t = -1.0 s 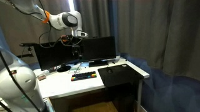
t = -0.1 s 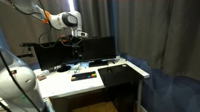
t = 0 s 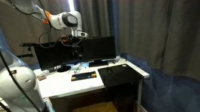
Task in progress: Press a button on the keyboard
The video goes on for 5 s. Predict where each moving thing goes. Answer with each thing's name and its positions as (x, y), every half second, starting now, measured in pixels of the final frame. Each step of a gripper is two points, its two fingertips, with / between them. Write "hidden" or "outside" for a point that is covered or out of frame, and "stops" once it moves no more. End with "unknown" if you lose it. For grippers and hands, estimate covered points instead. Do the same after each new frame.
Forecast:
gripper: (81, 59)/(76, 58) (81, 59)/(76, 58) (80, 58)/(74, 58) (78, 62)/(71, 61) (78, 63)/(71, 62) (78, 65)/(70, 64) (74, 70)/(70, 69) (72, 71)/(72, 71) (71, 72)/(71, 72) stops

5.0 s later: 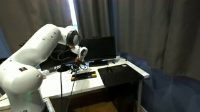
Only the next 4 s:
gripper: (72, 74)/(72, 74) (72, 74)/(72, 74) (72, 75)/(72, 75) (73, 75)/(73, 75) (73, 75)/(73, 75) (73, 70)/(73, 70) (70, 67)/(70, 67) (70, 65)/(65, 65) (71, 62)/(63, 64)

